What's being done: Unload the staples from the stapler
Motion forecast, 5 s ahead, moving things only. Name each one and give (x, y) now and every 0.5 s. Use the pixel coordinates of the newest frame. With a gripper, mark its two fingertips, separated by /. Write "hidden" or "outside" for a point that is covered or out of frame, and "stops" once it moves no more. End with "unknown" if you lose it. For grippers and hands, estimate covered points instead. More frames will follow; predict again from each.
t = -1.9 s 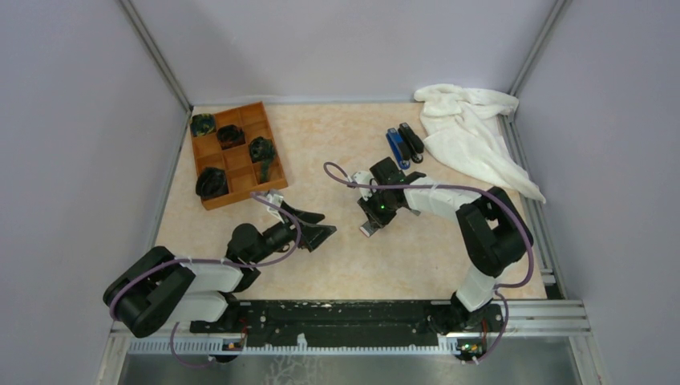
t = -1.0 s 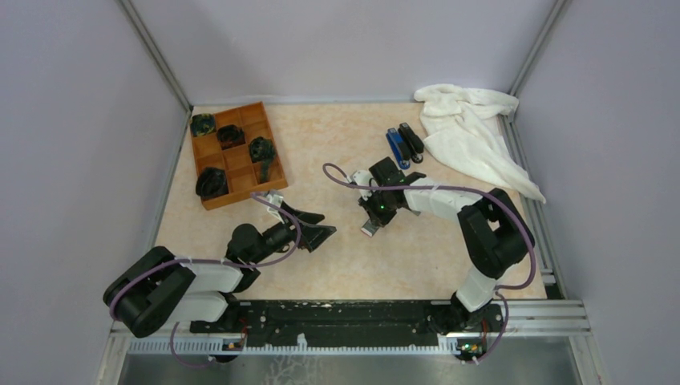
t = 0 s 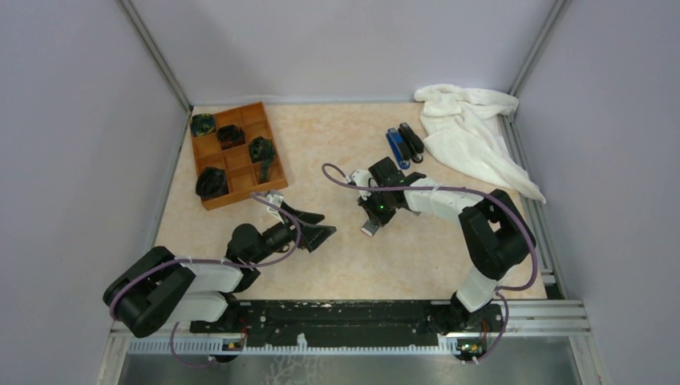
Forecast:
small grey tray of staples: (372, 224) (372, 224) (373, 223) (373, 223) (373, 223) (373, 223) (373, 223) (371, 224) (367, 228) (360, 235) (356, 238)
robot's right gripper: (372, 224)/(373, 223) (373, 225)/(373, 224) (374, 224)/(374, 224) (373, 225)/(374, 224) (374, 223)/(375, 223) (375, 217)/(376, 217) (386, 211)/(386, 211) (388, 218)/(388, 218) (383, 223)/(383, 223) (375, 235)/(376, 235) (376, 230)/(376, 230)

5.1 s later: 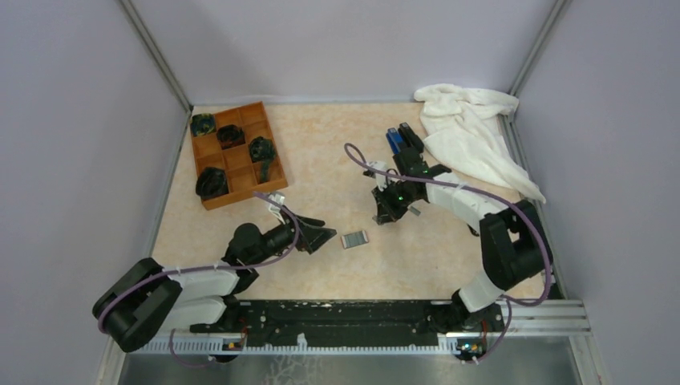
small silver staple strip: (375, 219) (361, 203) (353, 192) (354, 195) (355, 200) (354, 205) (355, 210) (356, 210) (357, 209) (363, 207) hidden
robot's left gripper: (324, 221)/(335, 230) (333, 203)/(339, 208) (343, 190)/(346, 196) (349, 190)/(352, 193) (348, 188)/(350, 193) (349, 183)/(356, 189) (351, 194)/(356, 199) (353, 198)/(356, 201) (354, 200)/(355, 201) (345, 210)/(347, 210) (355, 228)/(357, 228)
robot's right gripper: (377, 223)/(378, 222) (357, 204)/(357, 203) (354, 194)/(354, 193) (355, 197)/(355, 196) (356, 203)/(356, 203) (354, 210)/(354, 209) (354, 210)/(354, 209) (354, 209)/(354, 209) (354, 209)/(354, 209) (365, 202)/(368, 195) (382, 186)/(388, 180)

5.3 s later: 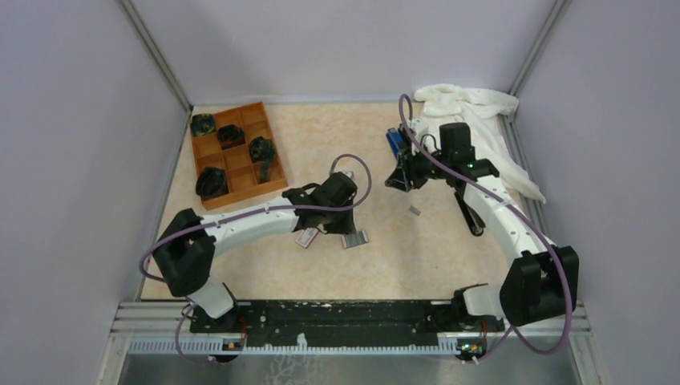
robot's left gripper: (351, 231)/(354, 231) (346, 233)/(349, 233) (340, 236)/(343, 236) (341, 238)/(344, 238) (341, 240)/(344, 240) (351, 233)/(354, 234) stops
robot's right gripper: (386, 182)/(393, 177) (384, 210)/(385, 209) (377, 233)/(378, 233) (369, 237)/(370, 237) (360, 246)/(360, 246) (374, 216)/(375, 216) (388, 207)/(389, 207) stops

